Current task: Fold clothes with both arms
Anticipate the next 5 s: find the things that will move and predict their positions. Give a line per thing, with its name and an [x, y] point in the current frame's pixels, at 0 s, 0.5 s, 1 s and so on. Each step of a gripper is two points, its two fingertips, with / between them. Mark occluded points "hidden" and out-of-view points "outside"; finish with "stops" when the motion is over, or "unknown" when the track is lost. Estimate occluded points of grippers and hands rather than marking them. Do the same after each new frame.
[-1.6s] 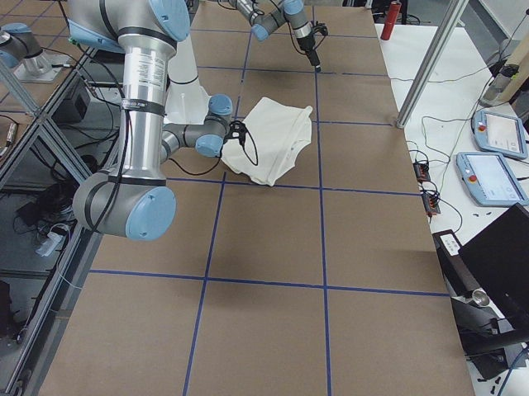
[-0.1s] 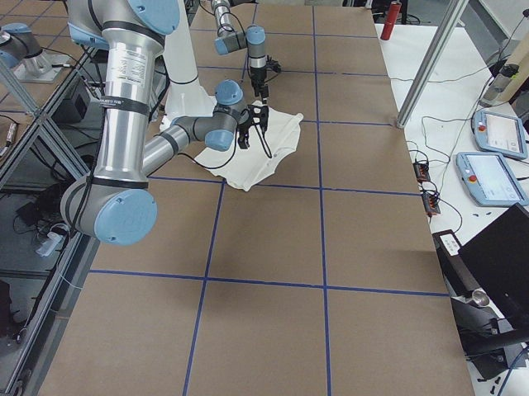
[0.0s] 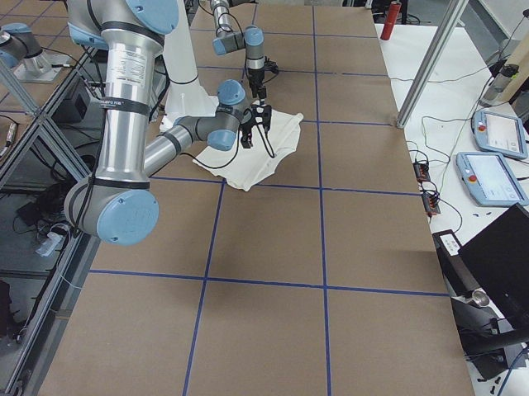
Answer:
cream white shirt: [252, 144] [252, 144] [254, 143] [272, 133] [291, 122] [298, 119] stops
robot's left gripper: [254, 99]/[261, 106] [254, 103]/[257, 106] [257, 102]/[257, 102] [288, 97]/[288, 97] [324, 90]/[324, 90] [340, 96]/[341, 96] [339, 93]/[342, 96] [326, 76]/[331, 83] [311, 57]/[315, 64] [307, 54]/[310, 61] [306, 55]/[310, 62]
robot's right gripper: [254, 125]/[252, 145] [256, 125]/[253, 145] [256, 125]/[254, 146] [256, 126]/[254, 146] [257, 126]/[255, 146] [258, 127]/[255, 147] [261, 124]/[259, 144] [270, 123]/[267, 140] [265, 115]/[263, 129] [255, 120]/[253, 132] [254, 126]/[253, 137]

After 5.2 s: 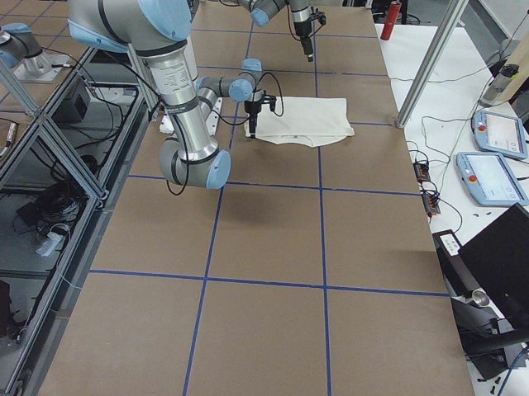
robot's right gripper: [254, 127]/[253, 138] [256, 130]/[254, 140] [256, 132]/[255, 142] [258, 134]/[256, 144] [262, 140]/[261, 150] [266, 137]/[265, 147] [269, 123]/[269, 134] [268, 129]/[269, 139] [267, 132]/[267, 142] [266, 134]/[266, 145] [272, 143]/[271, 153]

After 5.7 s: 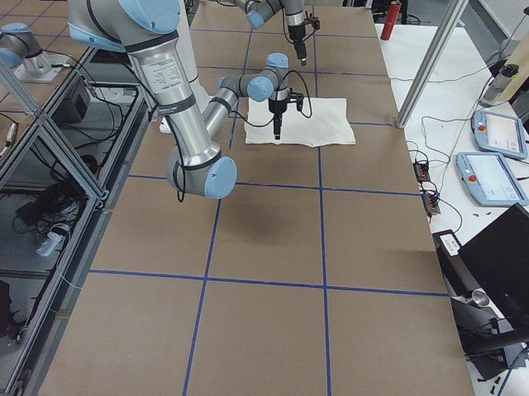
robot's left gripper: [298, 61]/[302, 67] [265, 85]/[273, 89] [248, 93]/[257, 100] [247, 95]/[254, 101] [248, 98]/[252, 102] stops
robot's right gripper: [278, 126]/[277, 138] [276, 112]/[275, 126] [275, 111]/[275, 125] [275, 111]/[275, 125] [275, 111]/[275, 125] [275, 111]/[275, 125] [268, 109]/[264, 123] [256, 113]/[248, 126] [256, 123]/[246, 135] [256, 126]/[246, 138] [256, 127]/[246, 139]

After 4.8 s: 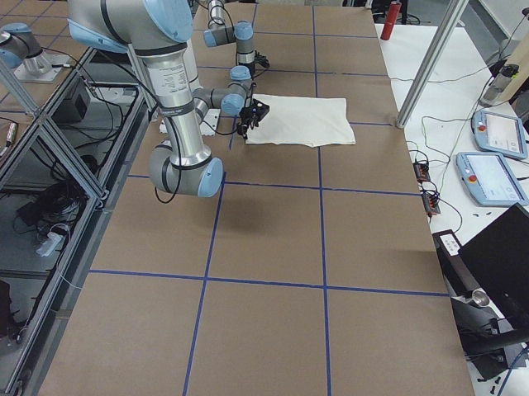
cream white shirt: [298, 120] [299, 120] [299, 120] [299, 120] [299, 120] [295, 118] [290, 116] [288, 115] [295, 115] [300, 115] [301, 115]
robot's left gripper: [249, 99]/[250, 99] [249, 99]/[250, 99] [249, 99]/[250, 99] [249, 99]/[250, 99] [249, 97]/[249, 97] [234, 90]/[234, 90] [230, 85]/[231, 86] [257, 77]/[257, 77] [293, 77]/[294, 77] [313, 79]/[313, 79] [314, 75]/[320, 80]
robot's right gripper: [256, 127]/[246, 139] [255, 129]/[247, 138] [251, 131]/[249, 133] [251, 131]/[250, 131] [250, 130]/[249, 131] [237, 123]/[236, 124] [242, 119]/[242, 119] [270, 111]/[270, 112] [300, 108]/[300, 109] [321, 117]/[320, 118] [332, 108]/[326, 119]

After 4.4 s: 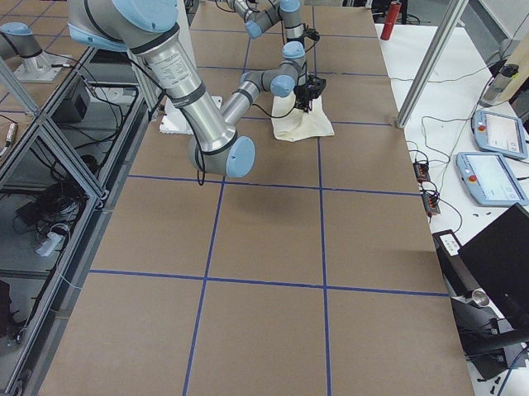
robot's left gripper: [310, 78]/[310, 78] [315, 77]/[318, 80] [312, 75]/[317, 77] [306, 87]/[310, 86] [296, 97]/[300, 95] [282, 97]/[284, 96] [269, 98]/[271, 96] [259, 99]/[261, 96] [269, 81]/[270, 78] [295, 49]/[294, 50] [310, 23]/[307, 29]
robot's right gripper: [318, 117]/[318, 118] [328, 111]/[324, 118] [341, 105]/[334, 121] [346, 107]/[340, 122] [347, 107]/[341, 122] [347, 105]/[341, 120] [347, 105]/[342, 120] [347, 106]/[342, 122] [340, 112]/[336, 128] [335, 133]/[335, 151] [325, 178]/[329, 197]

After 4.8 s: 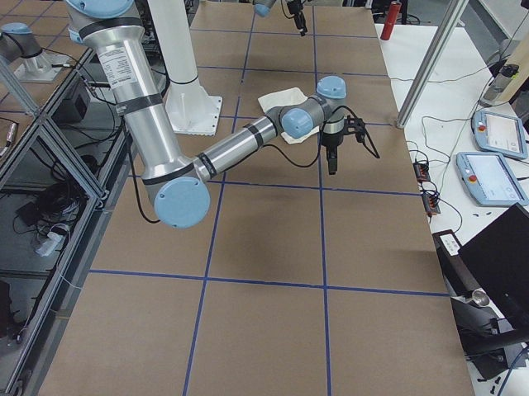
robot's left gripper: [305, 34]/[302, 38] [311, 11]/[307, 20] outside/[301, 1] outside outside outside stops
robot's right gripper: [330, 155]/[332, 173] [316, 199]/[321, 221] [291, 229]/[296, 255] [282, 232]/[285, 260] [278, 235]/[280, 263] [276, 237]/[277, 265] stops

